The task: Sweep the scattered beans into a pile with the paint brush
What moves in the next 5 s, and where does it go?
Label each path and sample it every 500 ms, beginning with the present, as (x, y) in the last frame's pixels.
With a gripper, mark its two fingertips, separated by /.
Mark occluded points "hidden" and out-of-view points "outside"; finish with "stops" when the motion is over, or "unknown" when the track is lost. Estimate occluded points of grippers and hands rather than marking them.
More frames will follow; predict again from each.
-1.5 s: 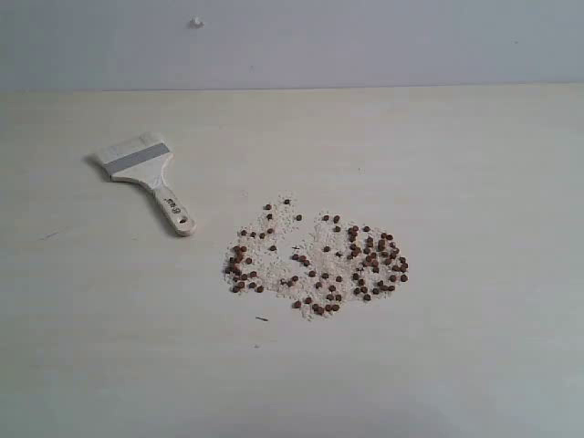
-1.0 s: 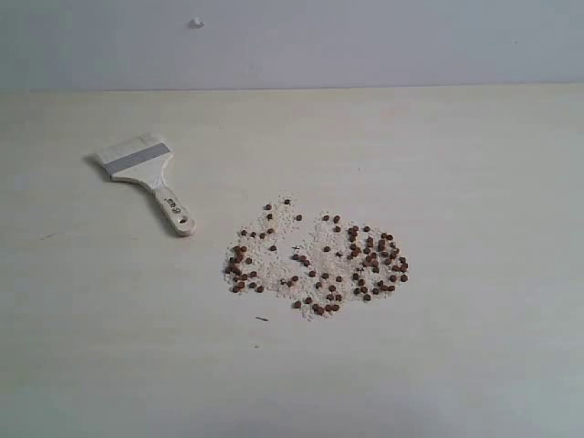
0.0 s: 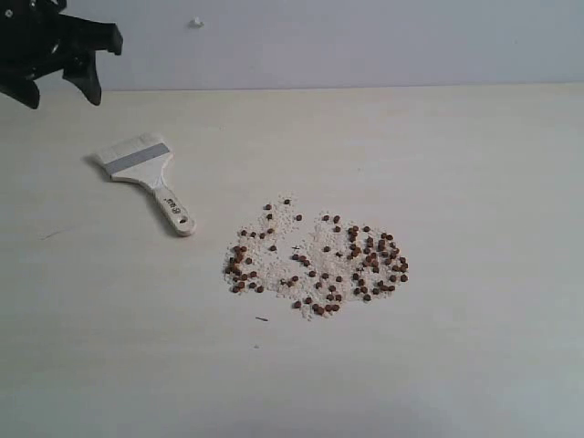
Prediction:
white paint brush: (147, 175) (147, 175) (147, 175) (147, 175) (147, 175) (147, 175) (147, 175) (134, 176) (100, 169) (77, 151) (76, 151)
robot's left gripper: (39, 102)/(99, 99) (109, 158)/(160, 142) (124, 186)/(172, 170) (122, 188)/(166, 173) (142, 186)/(186, 170) (138, 205)/(180, 187) (149, 206)/(181, 191) (134, 211)/(157, 202) (73, 174)/(99, 176) (53, 146)/(80, 153) (51, 148)/(77, 156)

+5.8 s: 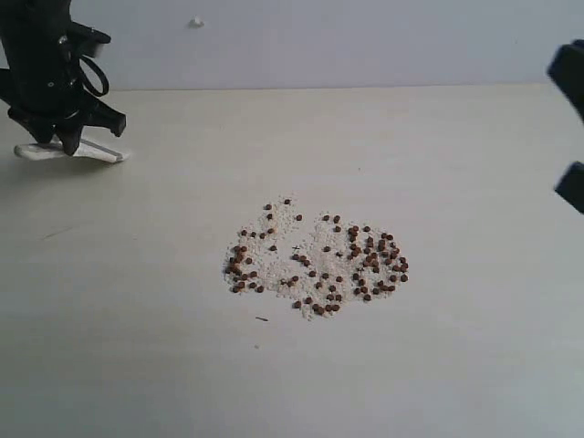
white paint brush: (73, 151) (76, 148) (87, 141) (109, 132) (123, 133) (137, 134) (140, 141) (139, 146) (185, 141) (219, 137) (204, 138)
robot's left gripper: (49, 141)/(74, 150) (51, 136)/(77, 144) (72, 116)/(96, 123) (85, 114)/(110, 120) (107, 119)/(130, 123) (126, 122)/(149, 124) (136, 119)/(141, 119) (128, 78)/(140, 79) (59, 8)/(90, 0) outside (180, 8)/(188, 4)
robot's right gripper: (541, 60)/(548, 57) (297, 138)/(317, 103) (168, 168)/(185, 126) (132, 169)/(153, 131) (115, 157)/(142, 125) (120, 150)/(148, 121) (127, 143)/(137, 131) (119, 130)/(128, 123) (169, 67)/(176, 66) (189, 109)/(194, 109) (178, 101)/(183, 102)

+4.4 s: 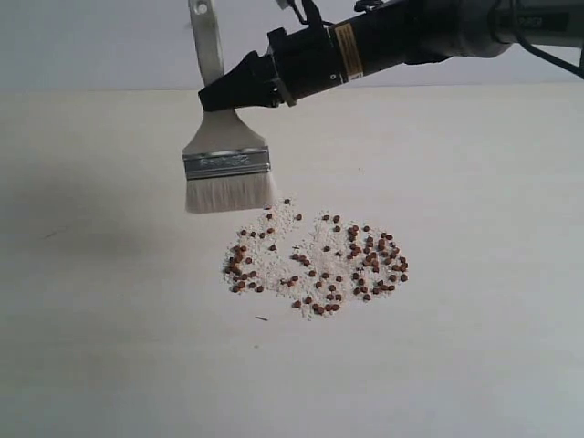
white paint brush: (222, 137) (207, 138) (193, 139) (190, 139) (189, 134) (189, 129) (190, 124) (193, 120) (194, 117) (209, 102) (286, 32)
robot's left gripper: outside (166, 11)/(174, 7) outside outside outside outside outside outside outside outside outside
robot's right gripper: (198, 104)/(203, 104) (179, 102)/(183, 102) (181, 93)/(186, 94) (173, 98)/(177, 99) (167, 85)/(178, 86) (163, 62)/(173, 61) (175, 38)/(186, 40) (175, 37)/(184, 40) (172, 41)/(177, 42) (184, 25)/(188, 26) outside

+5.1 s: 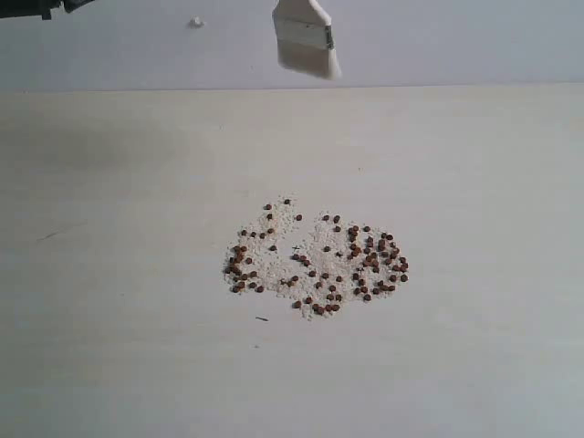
white paint brush: (303, 16) (401, 16) (450, 87) (475, 105) (491, 87) (500, 73) hidden hidden hidden (518, 139) (474, 190)
robot's left gripper: outside (35, 22)/(35, 22) outside outside outside stops
robot's right gripper: outside outside outside (443, 0)/outside outside outside outside outside outside (488, 83)/(500, 76) (488, 134)/(501, 130)

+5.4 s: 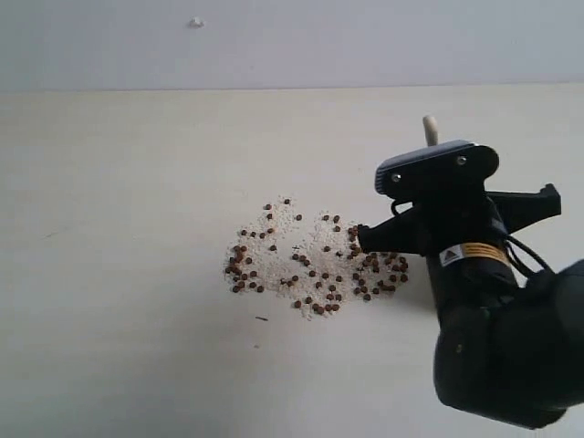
white paint brush: (438, 235) (351, 199) (388, 151) (365, 158) (341, 166) (359, 201) (403, 255) (380, 226) (356, 197) (343, 171) (347, 170)
brown beans and white grains: (317, 261) (301, 261) (298, 260) (298, 260) (297, 261) (297, 261) (297, 261) (290, 260) (284, 258) (278, 257) (278, 257)
robot's right gripper: (427, 175)/(438, 172) (337, 139)/(348, 138) (385, 97)/(397, 92) (347, 145)/(356, 140) (291, 139)/(299, 134) (397, 119)/(407, 115) (395, 190)/(407, 188) (345, 173)/(356, 173) (302, 142)/(313, 142) (337, 83)/(349, 79) (317, 123)/(325, 118)

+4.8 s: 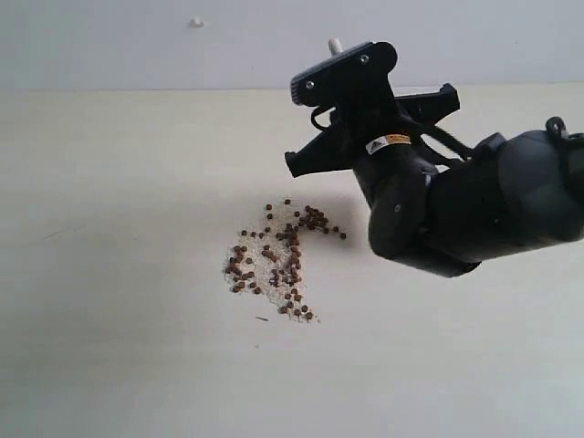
white paint brush: (360, 164) (327, 178) (331, 164) (321, 154) (310, 143) (294, 138) (264, 159) (264, 197) (259, 171) (244, 170) (218, 206)
brown beans and white grains: (278, 257) (278, 257) (278, 257) (275, 259) (272, 261) (270, 263) (270, 264) stops
robot's right gripper: (342, 103)/(352, 99) (294, 129)/(302, 124) (302, 115)/(310, 110) (293, 139)/(301, 133) (256, 121)/(265, 116) (248, 116)/(252, 107) (235, 144)/(236, 135) (235, 197)/(233, 188) (230, 156)/(227, 146) (216, 151)/(214, 142) (187, 201)/(184, 192)

